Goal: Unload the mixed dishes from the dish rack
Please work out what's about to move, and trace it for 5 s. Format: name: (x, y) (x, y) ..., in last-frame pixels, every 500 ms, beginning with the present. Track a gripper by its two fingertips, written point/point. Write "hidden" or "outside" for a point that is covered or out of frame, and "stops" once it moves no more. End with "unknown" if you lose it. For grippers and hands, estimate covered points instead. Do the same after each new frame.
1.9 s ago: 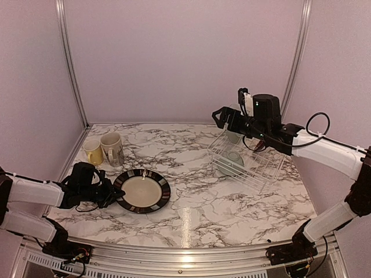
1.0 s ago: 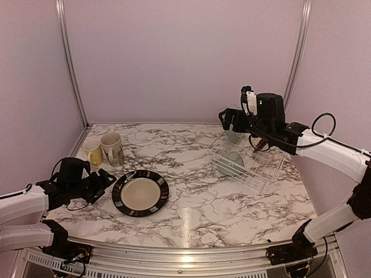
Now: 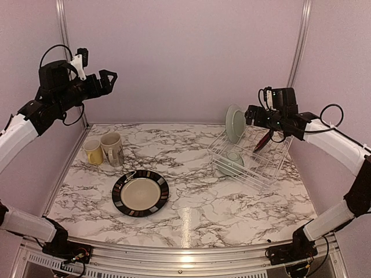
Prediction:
pale green flower plate: (235, 124) (235, 124) (235, 124) (235, 124) (235, 124) (236, 124) (237, 121) (236, 120) (241, 113) (230, 114) (210, 120)
robot's left gripper: (95, 81)/(116, 76) (100, 97)/(121, 96) (95, 90)/(116, 89) (97, 91)/(117, 90) (98, 91)/(118, 90) (98, 91)/(118, 90) (98, 91)/(118, 90) (98, 91)/(118, 90) (101, 92)/(120, 91) (109, 98)/(128, 98) (141, 127)/(152, 116)
robot's right gripper: (245, 115)/(265, 119) (262, 117)/(281, 124) (268, 117)/(283, 127) (235, 104)/(254, 110) (225, 118)/(242, 120) (231, 120)/(240, 122) (241, 118)/(242, 119) (239, 116)/(241, 116) (247, 102)/(250, 102) (253, 109)/(255, 109) (225, 118)/(225, 119)

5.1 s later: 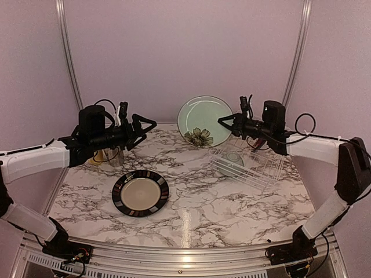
pale green flower plate: (205, 122) (180, 138) (169, 148) (166, 156) (139, 180) (136, 189) (137, 190) (136, 192) (140, 191) stops
robot's left gripper: (146, 136)/(156, 124) (153, 155)/(159, 141) (150, 153)/(152, 149) (146, 159)/(147, 158) (121, 183)/(121, 182) (120, 192)/(121, 191) (121, 192)/(123, 189) (112, 194)/(120, 185) (111, 191)/(121, 181) (103, 182)/(116, 170) (101, 160)/(115, 148)
robot's right gripper: (219, 121)/(219, 122) (193, 137)/(193, 138) (183, 145)/(184, 147) (179, 149)/(180, 153) (192, 134)/(200, 142) (200, 129)/(210, 135) (200, 129)/(211, 134) (200, 128)/(211, 133) (200, 128)/(211, 133) (204, 130)/(217, 133) (222, 121)/(237, 125)

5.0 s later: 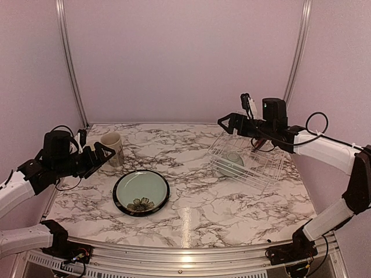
small red floral plate: (261, 139) (261, 139) (261, 139) (262, 139) (262, 140) (264, 141) (271, 125) (257, 118) (235, 122) (196, 138) (175, 145)
robot's left gripper: (101, 164)/(114, 152) (110, 104)/(125, 95) (119, 110)/(138, 109) (116, 110)/(134, 110) (116, 110)/(134, 109) (115, 110)/(134, 109) (115, 110)/(134, 109) (115, 110)/(133, 109) (122, 112)/(140, 111) (146, 147)/(155, 136) (158, 151)/(162, 141)
robot's right gripper: (219, 122)/(234, 125) (245, 125)/(262, 133) (258, 128)/(276, 138) (261, 131)/(274, 142) (264, 137)/(269, 142) (269, 139)/(270, 140) (278, 123)/(280, 124) (260, 119)/(261, 120) (248, 124)/(248, 125) (207, 138)/(208, 138) (184, 145)/(185, 146)

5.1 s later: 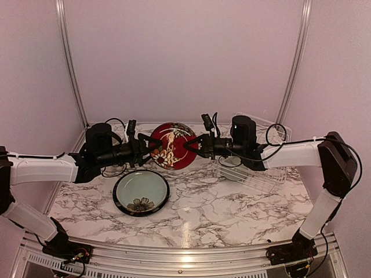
small red floral plate: (173, 146) (169, 154) (151, 172) (137, 186) (137, 188) (140, 190) stops
robot's left gripper: (158, 151)/(162, 143) (155, 156)/(155, 155) (134, 176)/(135, 175) (123, 190)/(124, 189) (124, 193)/(125, 192) (128, 194)/(129, 193) (125, 196)/(128, 192) (118, 195)/(124, 189) (110, 187)/(120, 179) (107, 179)/(118, 169) (108, 180)/(118, 169)
robot's right gripper: (184, 145)/(184, 146) (182, 148)/(184, 151) (183, 142)/(197, 144) (207, 123)/(228, 121) (215, 122)/(236, 121) (216, 126)/(237, 124) (216, 126)/(237, 124) (217, 127)/(239, 126) (237, 140)/(258, 138) (230, 159)/(249, 156) (230, 162)/(243, 159)

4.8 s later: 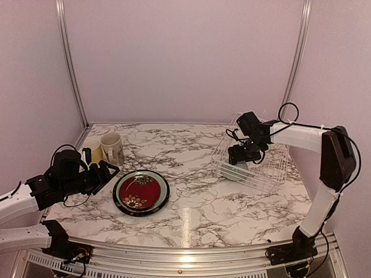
pale green bowl: (234, 168) (235, 168) (237, 165) (240, 150) (227, 136) (191, 142) (163, 155) (156, 159) (153, 159) (141, 169) (111, 183)
robot's left gripper: (108, 180)/(118, 169) (108, 180)/(119, 170) (109, 181)/(120, 170) (110, 181)/(121, 171) (119, 174)/(127, 163) (133, 159)/(136, 146) (138, 153)/(137, 141) (144, 157)/(144, 146) (148, 152)/(147, 150) (144, 154)/(144, 153) (109, 169)/(110, 167)
robot's right gripper: (230, 162)/(246, 159) (231, 161)/(242, 159) (233, 159)/(244, 157) (242, 142)/(253, 142) (235, 125)/(245, 126) (197, 128)/(203, 129) (166, 149)/(171, 151) (162, 146)/(165, 148) (159, 149)/(163, 151) (157, 149)/(165, 150) (176, 127)/(188, 128)

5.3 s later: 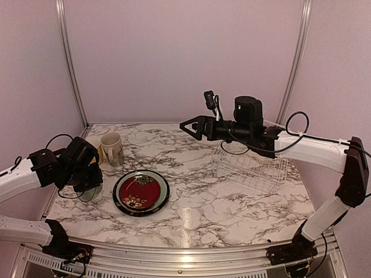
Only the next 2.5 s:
robot's left gripper: (99, 180)/(100, 179) (101, 192)/(103, 192) (101, 195)/(106, 195) (96, 183)/(116, 182) (83, 144)/(104, 138) (54, 99)/(68, 89)
robot's right gripper: (181, 126)/(192, 127) (185, 126)/(197, 126) (186, 128)/(199, 127) (200, 121)/(217, 119) (249, 110)/(272, 112) (297, 95)/(317, 102)

